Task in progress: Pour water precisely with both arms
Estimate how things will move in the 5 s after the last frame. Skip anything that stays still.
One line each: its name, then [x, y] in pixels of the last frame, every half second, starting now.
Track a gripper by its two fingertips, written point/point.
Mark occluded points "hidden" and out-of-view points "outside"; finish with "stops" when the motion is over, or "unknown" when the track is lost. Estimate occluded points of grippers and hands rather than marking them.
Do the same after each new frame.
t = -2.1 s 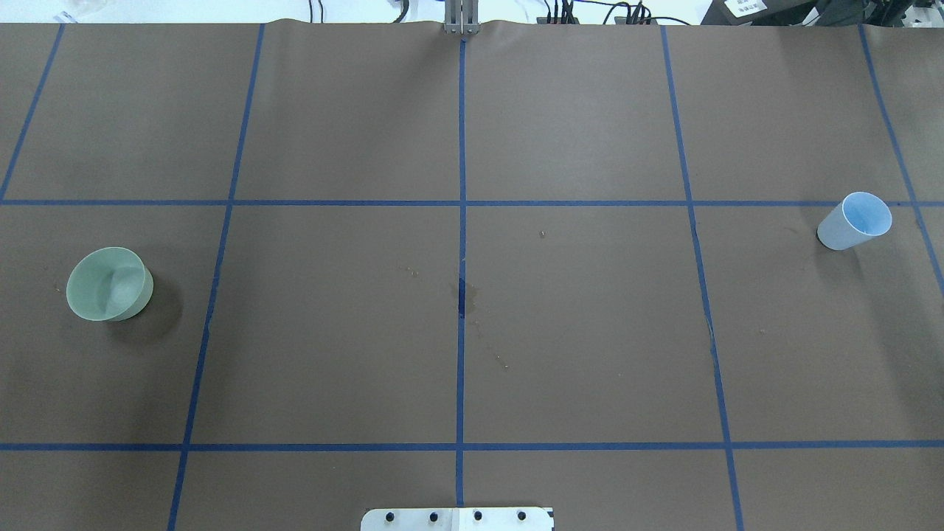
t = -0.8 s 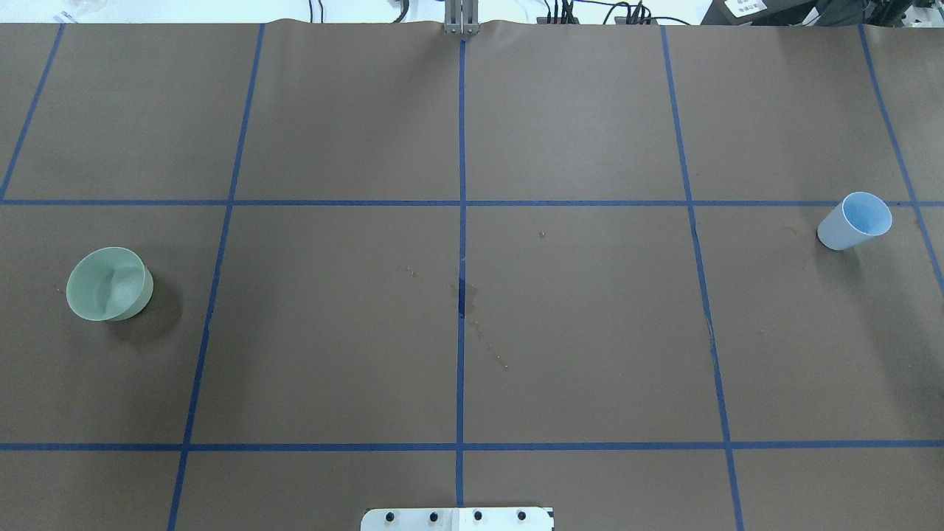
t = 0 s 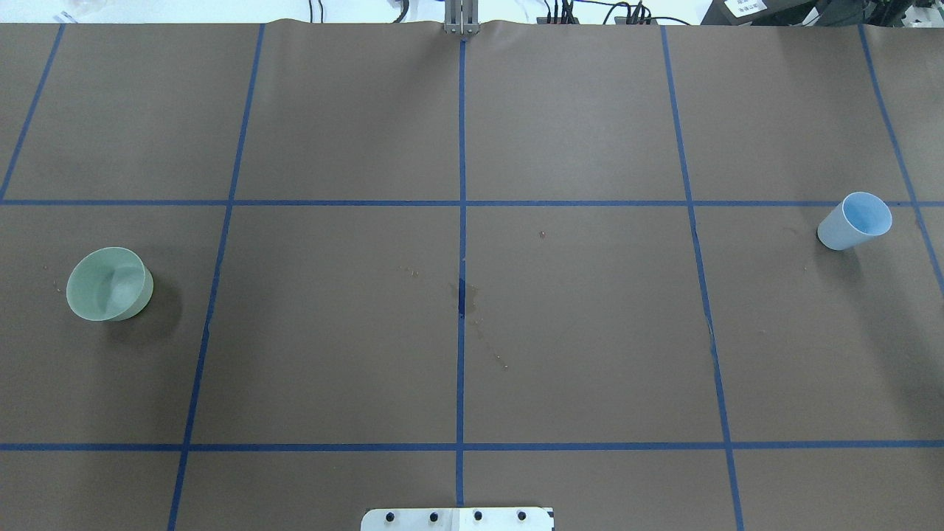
pale green bowl: [109, 285] [109, 285] [110, 285] [120, 284] [130, 283] [143, 281] [195, 249] [296, 209] [395, 231] [445, 253] [465, 261]
robot's left gripper: outside outside/[23, 252] [21, 272]/[73, 280] [58, 275]/[102, 283] [95, 281]/[101, 282] [132, 271]/[134, 271] [208, 220]/[209, 220] [307, 218]/[308, 218] [394, 239]/[396, 239] [429, 259]/[431, 259] [422, 259]/[444, 258]

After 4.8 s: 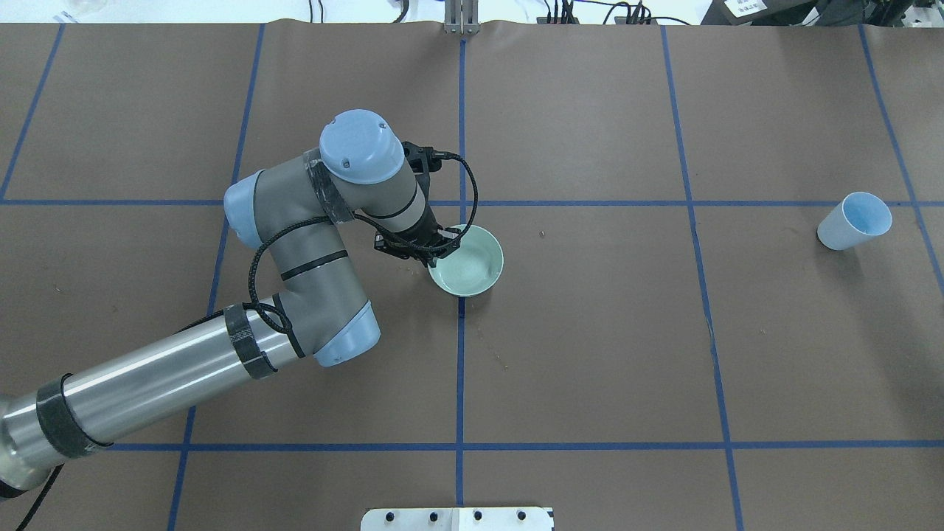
robot's left gripper: [430, 264]/[437, 264] [383, 216]/[434, 213] [217, 169]/[274, 174] outside/[11, 162] outside outside stops
robot's right gripper: outside outside outside outside outside [909, 189]/outside [862, 194]/[940, 215] [812, 216]/[879, 243] [807, 222]/[865, 251] [801, 215]/[852, 246] [810, 218]/[860, 249]

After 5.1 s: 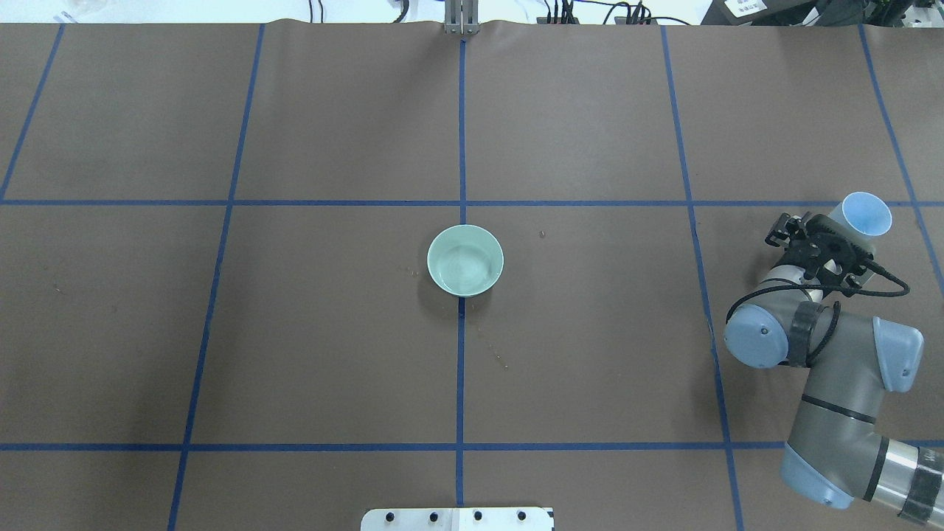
light blue cup: [854, 221] [856, 221] [861, 222] [871, 222] [871, 220] [873, 215] [878, 207] [875, 190] [857, 172] [823, 165] [774, 169]
robot's right gripper: [812, 219]/[862, 250] [824, 220]/[874, 252] [840, 214]/[889, 246] [853, 209]/[902, 241] [848, 205]/[894, 237] [857, 203]/[894, 229] [864, 195]/[900, 219] [858, 175]/[896, 199] [830, 162]/[872, 181] [797, 159]/[842, 167] [745, 166]/[786, 165]

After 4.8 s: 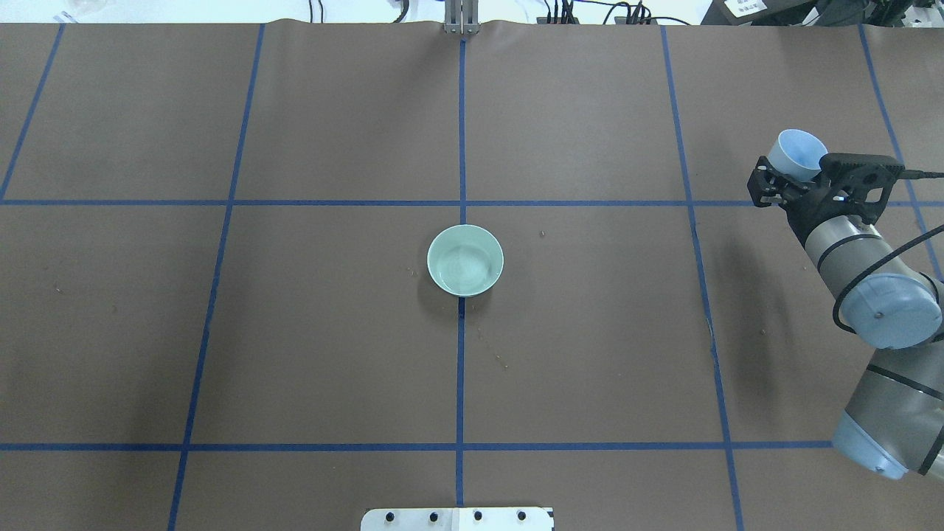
light blue cup: [792, 162] [738, 183] [684, 203] [630, 217] [579, 218] [535, 226] [512, 246] [509, 253] [507, 258] [504, 261] [496, 254]
robot's right gripper: [764, 161]/[807, 163] [703, 184]/[740, 173] [645, 227]/[672, 198] [611, 245]/[628, 209] [568, 244]/[583, 208] [524, 254]/[539, 217] [506, 274]/[520, 236] [505, 281]/[518, 244] [503, 285]/[515, 248] [500, 288]/[512, 249] [486, 277]/[499, 238]

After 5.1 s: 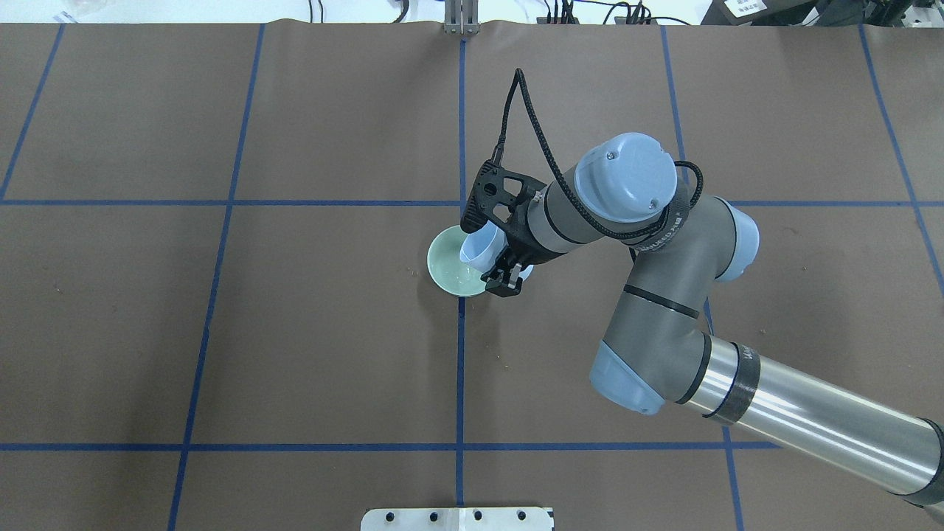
light blue cup: [494, 252] [499, 234] [549, 201] [652, 180] [727, 162] [791, 151] [831, 172] [826, 204] [814, 222] [805, 236] [803, 244]
robot's right gripper: [482, 274]/[496, 236] [486, 252]/[509, 218] [537, 207]/[572, 186] [622, 184]/[664, 179] [701, 161]/[746, 166] [767, 144]/[815, 158] [818, 164]/[866, 180] [802, 200]/[848, 215] [793, 216]/[836, 232] [784, 229]/[826, 244] [780, 232]/[823, 248]

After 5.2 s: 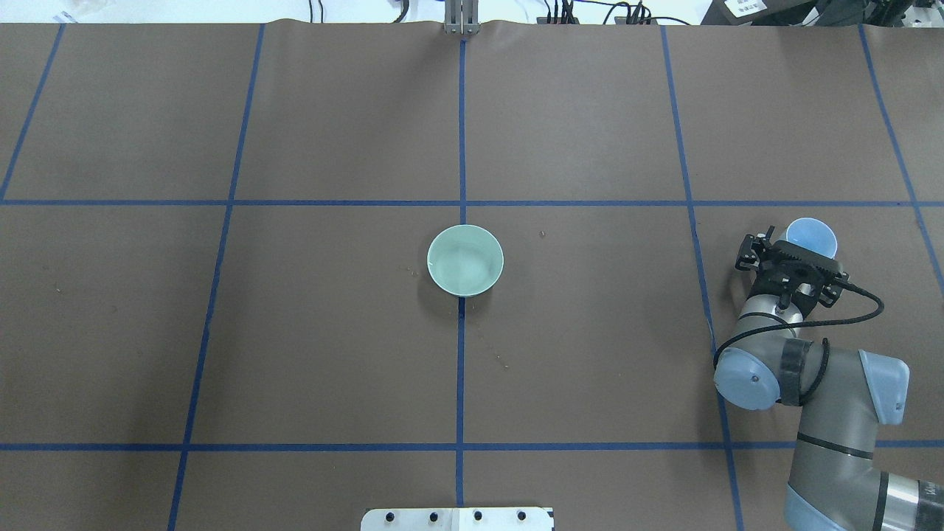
robot's left gripper: outside outside outside outside outside outside outside outside outside outside/[40, 129] [214, 199]/[272, 196]
robot's right gripper: [776, 231]/[827, 251] [775, 229]/[831, 250] [781, 221]/[838, 244] [793, 212]/[851, 235] [803, 181]/[865, 204] [798, 146]/[865, 162] [807, 123]/[878, 126] [895, 101]/outside outside outside outside

